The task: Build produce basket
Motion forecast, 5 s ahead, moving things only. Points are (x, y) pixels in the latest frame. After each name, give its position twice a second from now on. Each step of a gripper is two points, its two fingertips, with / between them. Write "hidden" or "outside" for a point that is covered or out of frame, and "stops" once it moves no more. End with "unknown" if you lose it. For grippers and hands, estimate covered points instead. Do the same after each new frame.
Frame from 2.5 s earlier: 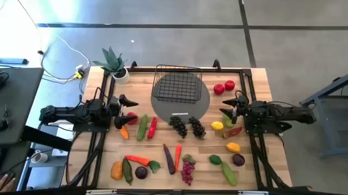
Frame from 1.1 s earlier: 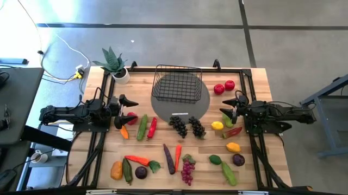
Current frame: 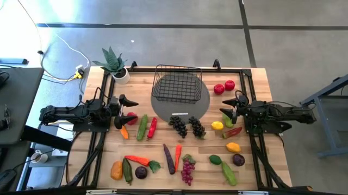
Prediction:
robot's left gripper: (139, 105)/(137, 117) (139, 105)/(137, 117) (139, 105)/(137, 117) (139, 105)/(137, 117) (137, 102)/(135, 114) (137, 103)/(134, 112) (137, 103)/(134, 112) (137, 103)/(134, 112) (136, 100)/(130, 108) (133, 95)/(130, 105) (133, 90)/(133, 100)
robot's right gripper: (219, 109)/(222, 103) (219, 109)/(222, 103) (219, 107)/(222, 102) (221, 103)/(221, 100) (226, 96)/(226, 92) (225, 89)/(229, 86) (223, 89)/(227, 84) (218, 100)/(222, 94) (211, 92)/(218, 87) (212, 81)/(222, 80) (214, 80)/(225, 78)

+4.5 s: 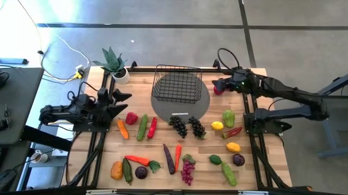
red apple: (219, 89) (219, 89) (219, 89) (219, 89) (219, 89) (219, 89) (219, 88) (216, 82) (209, 69) (200, 67) (188, 81)
robot's left gripper: (133, 95)/(130, 105) (133, 90)/(133, 100) (134, 91)/(137, 101) (134, 94)/(139, 104) stops
robot's right gripper: (212, 81)/(222, 80) (214, 80)/(225, 78) (212, 85)/(224, 84) (213, 87)/(225, 86) (213, 90)/(225, 88) (214, 90)/(223, 89) (216, 91)/(223, 89) (215, 81)/(223, 81) (211, 60)/(219, 59) (192, 74)/(199, 71) (185, 85)/(192, 82)

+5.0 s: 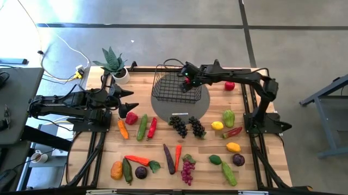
red apple: (188, 81) (189, 77) (187, 76) (186, 78) (185, 80) (188, 86) (185, 90) stops
robot's left gripper: (134, 93)/(139, 104) (134, 93)/(139, 104) (134, 93)/(139, 104) (134, 93)/(139, 104) (134, 93)/(139, 104) (134, 93)/(139, 104) (135, 96)/(139, 106) (129, 97)/(136, 107) (123, 104)/(133, 112) (124, 110)/(135, 117) (126, 112)/(137, 120)
robot's right gripper: (185, 85)/(192, 82) (185, 83)/(192, 79) (182, 82)/(188, 78) (182, 85)/(187, 82) (180, 85)/(187, 81) (180, 84)/(189, 80) (177, 85)/(186, 80) (174, 91)/(183, 86) (174, 93)/(183, 88) (176, 96)/(184, 90) (176, 96)/(184, 90)

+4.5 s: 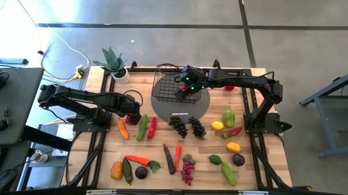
red bell pepper: (132, 118) (132, 118) (132, 118) (132, 118) (135, 115) (143, 108) (150, 94) (156, 78) (162, 71) (164, 73) (164, 87)
robot's left gripper: (124, 110)/(135, 117) (126, 112)/(137, 120) (126, 115)/(137, 122) (126, 117)/(133, 123) (128, 118)/(133, 122) (139, 111)/(144, 116) (151, 94)/(154, 99) (156, 78)/(160, 82) (161, 71)/(165, 76) (162, 75)/(167, 79) (161, 79)/(167, 84)
robot's right gripper: (176, 96)/(184, 90) (176, 96)/(184, 90) (176, 97)/(184, 90) (176, 97)/(184, 91) (176, 100)/(184, 94) (182, 91)/(192, 85) (182, 89)/(192, 84) (184, 86)/(194, 80) stops

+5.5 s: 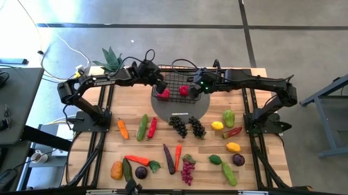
green bell pepper: (229, 118) (229, 118) (229, 118) (229, 118) (229, 118) (229, 119) (229, 119) (229, 119) (227, 117) (222, 101) (212, 95)
robot's right gripper: (190, 91)/(201, 85) (199, 97)/(210, 91) (214, 102)/(226, 96) (219, 110)/(233, 105) (225, 116)/(238, 114) (225, 118)/(238, 117) (223, 115)/(235, 115) (224, 116)/(235, 117) (221, 113)/(229, 114) (217, 97)/(225, 97) (201, 81)/(209, 79)

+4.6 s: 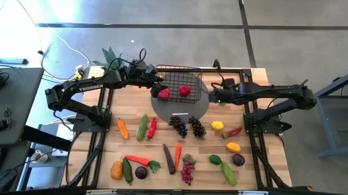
green bell pepper: (221, 98) (210, 94) (198, 90) (187, 87) (190, 84) (192, 86) stops
robot's left gripper: (163, 80)/(168, 87) (157, 79)/(163, 85) (151, 76)/(158, 83) (151, 76)/(157, 83) (150, 77)/(157, 84) (150, 77)/(157, 84) (150, 77)/(156, 84) (148, 77)/(155, 84) (144, 96)/(148, 103) (139, 118)/(141, 127) (130, 136)/(132, 145)
robot's right gripper: (215, 93)/(224, 93) (198, 78)/(205, 76) (185, 79)/(193, 77) (182, 84)/(190, 82) (187, 81)/(195, 80) (186, 82)/(196, 80) (185, 83)/(196, 80) (191, 78)/(203, 73) (190, 83)/(202, 78) (188, 87)/(200, 83) (187, 91)/(199, 86)

